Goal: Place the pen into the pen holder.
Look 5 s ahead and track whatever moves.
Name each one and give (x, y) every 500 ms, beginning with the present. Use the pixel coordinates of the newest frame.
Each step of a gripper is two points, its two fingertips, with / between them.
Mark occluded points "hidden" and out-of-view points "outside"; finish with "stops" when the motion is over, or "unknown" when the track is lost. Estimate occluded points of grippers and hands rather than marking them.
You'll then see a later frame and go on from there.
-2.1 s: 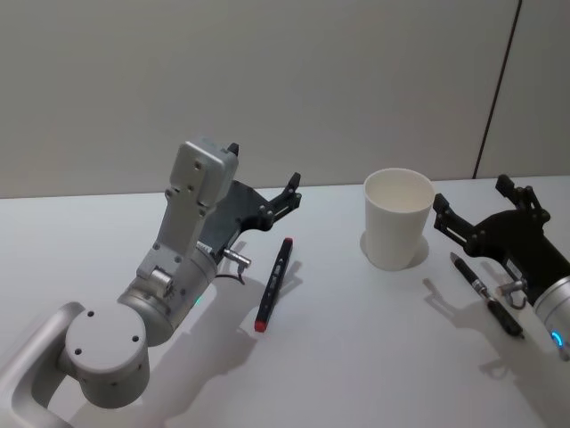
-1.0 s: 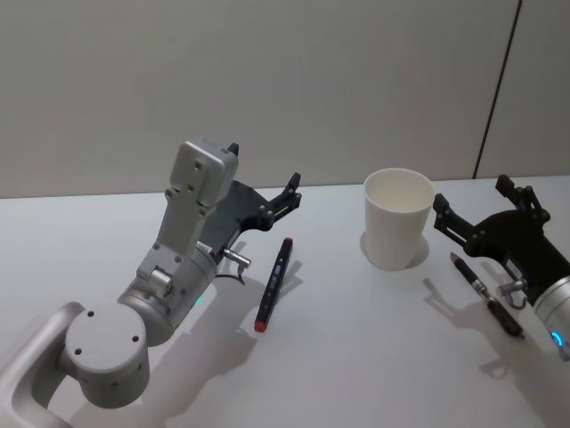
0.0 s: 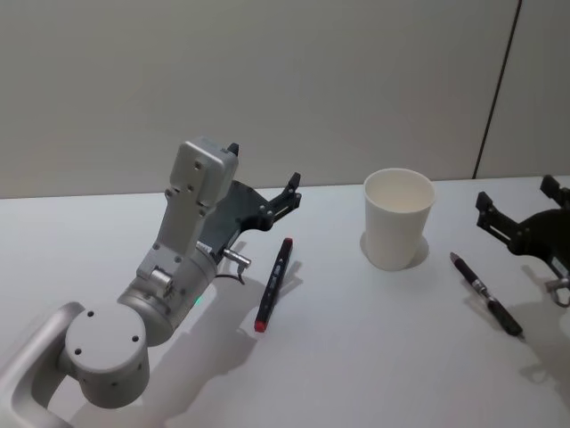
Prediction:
right gripper: (482, 193)/(546, 177) (494, 213)/(558, 197) (496, 241)/(560, 227) (485, 257)/(549, 243) (474, 271)/(538, 257) (463, 279)/(524, 265) (459, 284)/(520, 269) (457, 285)/(516, 272) (459, 285)/(510, 275) (461, 284)/(507, 275) (464, 282)/(505, 275)

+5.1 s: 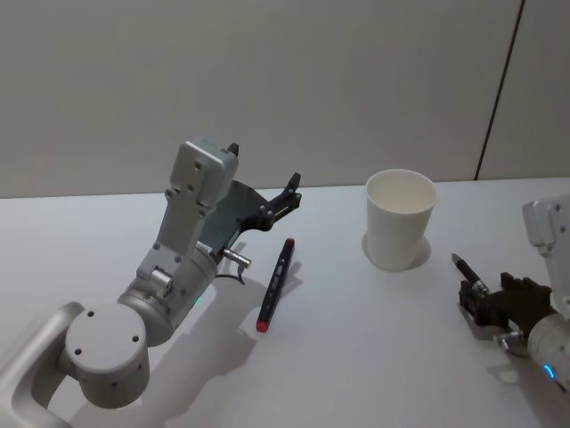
black ballpoint pen: (487, 295) (487, 295) (487, 292) (485, 270) (483, 243) (481, 192) (472, 132) (452, 104) (424, 109) (395, 121) (379, 135)
right gripper: (464, 282)/(504, 275) (470, 282)/(499, 274) (477, 281)/(494, 275) (477, 261)/(491, 255) (476, 235)/(489, 229) (475, 185)/(489, 178) (467, 129)/(482, 121) (447, 102)/(463, 93) (419, 106)/(434, 98) (389, 117)/(403, 109) (374, 130)/(387, 123)

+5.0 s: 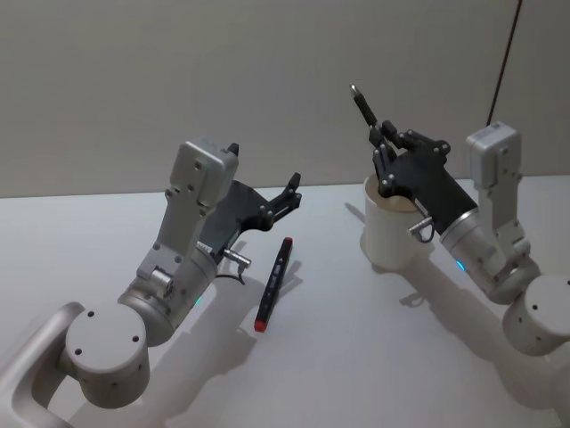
black ballpoint pen: (379, 135) (381, 169) (384, 197) stops
left gripper: (234, 145)/(297, 175) (234, 145)/(297, 175) (234, 145)/(297, 175) (234, 145)/(297, 175) (234, 145)/(297, 175) (234, 145)/(297, 175) (234, 145)/(297, 175) (235, 147)/(297, 177) (236, 161)/(296, 190) (236, 199)/(296, 226) (239, 237)/(299, 260)
right gripper: (374, 130)/(387, 123) (362, 139)/(392, 121) (356, 143)/(403, 117) (377, 135)/(436, 106) (400, 140)/(461, 115) (423, 169)/(485, 148) (436, 187)/(498, 168) (439, 196)/(501, 177) stops

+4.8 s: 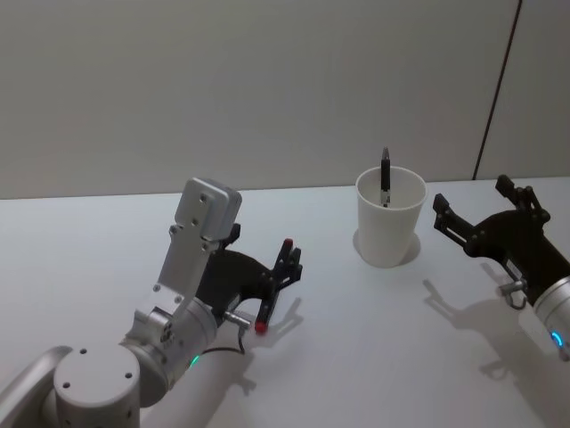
left gripper: (237, 226)/(297, 250) (243, 255)/(303, 276) (245, 271)/(304, 290) (241, 276)/(300, 294) (238, 281)/(297, 298) (237, 284)/(294, 298) (240, 284)/(289, 296) (244, 285)/(286, 296) (248, 285)/(284, 295) (254, 286)/(282, 294) (259, 285)/(279, 291)

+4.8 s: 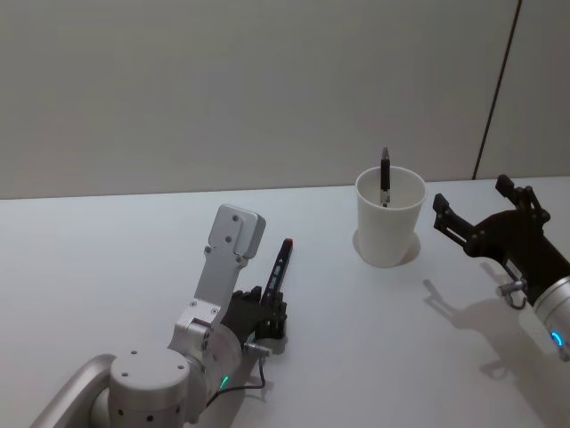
black marker with red ends: (273, 284) (273, 278) (271, 264) (266, 223) (282, 192) (320, 181) (359, 182) (390, 186) (399, 193) (401, 196) (403, 198)
left gripper: (259, 287)/(280, 293) (259, 282)/(278, 288) (257, 270)/(274, 276) (249, 232)/(266, 237) (262, 204)/(278, 212) (295, 194)/(310, 206) (330, 196)/(345, 211) (359, 200)/(373, 216) (369, 205)/(383, 222) (372, 207)/(385, 224) (373, 209)/(387, 226)

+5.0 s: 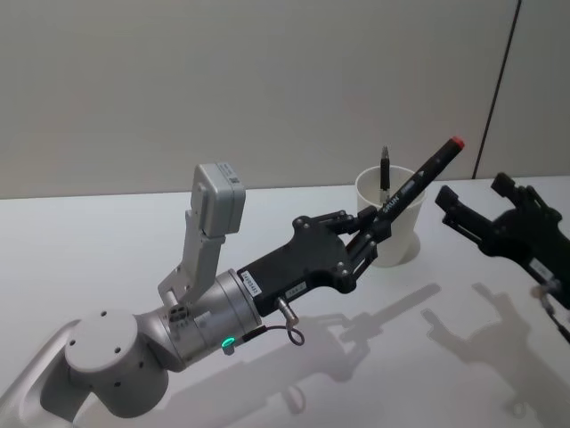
right gripper: (443, 191)/(499, 177) (466, 223)/(509, 209) (454, 197)/(495, 191) (438, 177)/(478, 180) (417, 168)/(457, 179) (403, 163)/(441, 179) (393, 161)/(431, 180) (387, 162)/(426, 183) (393, 160)/(427, 180) (397, 159)/(425, 176) (404, 163)/(420, 173)

